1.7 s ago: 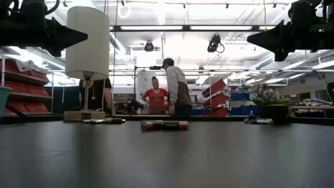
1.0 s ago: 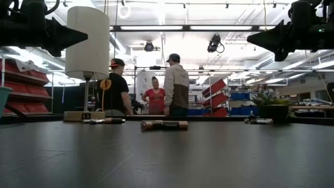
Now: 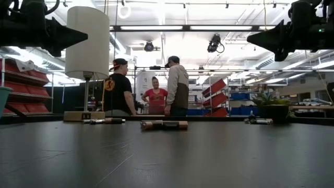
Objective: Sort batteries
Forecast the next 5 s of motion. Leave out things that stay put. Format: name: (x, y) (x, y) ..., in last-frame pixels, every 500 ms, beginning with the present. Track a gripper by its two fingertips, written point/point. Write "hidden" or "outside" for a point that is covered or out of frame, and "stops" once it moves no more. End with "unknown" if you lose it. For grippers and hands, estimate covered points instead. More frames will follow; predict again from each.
left gripper: (88, 37)/(87, 36) (88, 37)/(87, 36) (88, 37)/(87, 36) (88, 37)/(87, 36) (89, 41)/(88, 39) (88, 36)/(88, 34) (88, 32)/(87, 30) (88, 29)/(87, 26) (90, 31)/(89, 27) (92, 34)/(91, 31) (93, 36)/(92, 33)
right gripper: (247, 40)/(247, 38) (247, 40)/(247, 38) (247, 40)/(247, 38) (249, 30)/(249, 28) (249, 10)/(250, 8) (247, 8)/(248, 6) (244, 32)/(244, 30) (242, 61)/(240, 59) (244, 82)/(241, 80) (243, 99)/(243, 97) (243, 111)/(243, 110)

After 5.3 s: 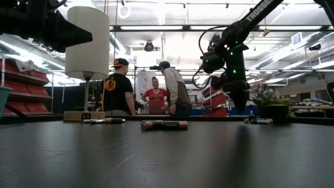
copper and black battery: (247, 121) (247, 121) (247, 121) (247, 121) (247, 121) (246, 121) (246, 121) (247, 121) (246, 109) (242, 89) (264, 58)
right gripper: (240, 114)/(241, 112) (241, 114)/(243, 111) (237, 118)/(242, 115) (242, 123)/(247, 121) (242, 124)/(249, 122) (239, 123)/(248, 122) (237, 124)/(246, 122) (239, 124)/(245, 123) (241, 112)/(244, 110) (240, 91)/(243, 89) (257, 61)/(258, 58)

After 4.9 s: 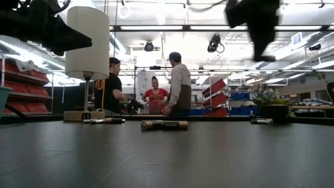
left gripper: (92, 43)/(91, 40) (92, 40)/(92, 37) (93, 39)/(92, 36) (93, 40)/(92, 37) (92, 41)/(92, 37) (92, 41)/(92, 38) (93, 37)/(92, 34) (95, 34)/(95, 31) (100, 42)/(100, 39) (104, 45)/(105, 42) (105, 47)/(106, 44)
right gripper: (257, 61)/(258, 58) outside outside outside outside outside (247, 72)/(244, 70) (232, 80)/(228, 78) (198, 79)/(195, 76) (185, 102)/(182, 100) (180, 111)/(177, 110)

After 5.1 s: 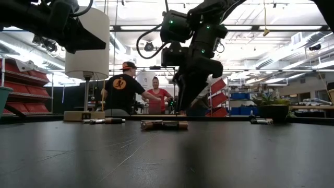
right gripper: (179, 112)/(176, 111) (183, 120)/(178, 119) (186, 121)/(182, 120) (190, 123)/(185, 121) (190, 124)/(185, 122) (182, 124)/(178, 123) (172, 101)/(167, 100) (182, 116)/(175, 115) (180, 116)/(172, 115) (180, 115)/(174, 114) (180, 114)/(177, 112)

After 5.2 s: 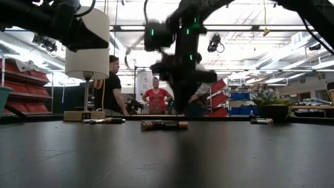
slim dark battery: (175, 112) (148, 62) (136, 39) (134, 35) (134, 36) (131, 39) (52, 48) hidden hidden hidden hidden
left gripper: (108, 46)/(109, 43) (118, 40)/(119, 35) (133, 39)/(132, 32) (139, 37)/(138, 31) (139, 34)/(139, 31) (136, 37)/(137, 34) (52, 49)/(53, 47) outside outside outside outside
right gripper: (180, 113)/(177, 112) (152, 67)/(151, 65) (140, 46)/(138, 44) (137, 42)/(135, 39) (136, 42)/(135, 39) (141, 51)/(139, 49) (159, 73)/(157, 70) (172, 60)/(170, 58) (175, 54)/(173, 51) stops

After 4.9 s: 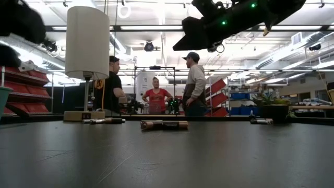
silver and black battery: (97, 122) (97, 122) (97, 122) (97, 122) (97, 122) (97, 122) (102, 118) (105, 103) hidden hidden hidden
copper and black battery: (114, 121) (114, 121) (114, 121) (114, 121) (114, 121) (114, 121) (119, 121) (124, 121) (130, 122) (136, 122) (140, 123)
left gripper: outside (46, 95)/(51, 93) (65, 101)/(70, 99) (84, 107)/(89, 106) (96, 115)/(99, 113) (94, 124)/(97, 123) (96, 121)/(98, 119) (99, 106)/(101, 104) outside outside outside
right gripper: (174, 51)/(173, 48) (177, 61)/(176, 58) (181, 63)/(180, 60) (185, 66)/(184, 63) (189, 66)/(188, 63) (192, 64)/(190, 62) (191, 63)/(190, 61) (189, 61)/(187, 59) stops

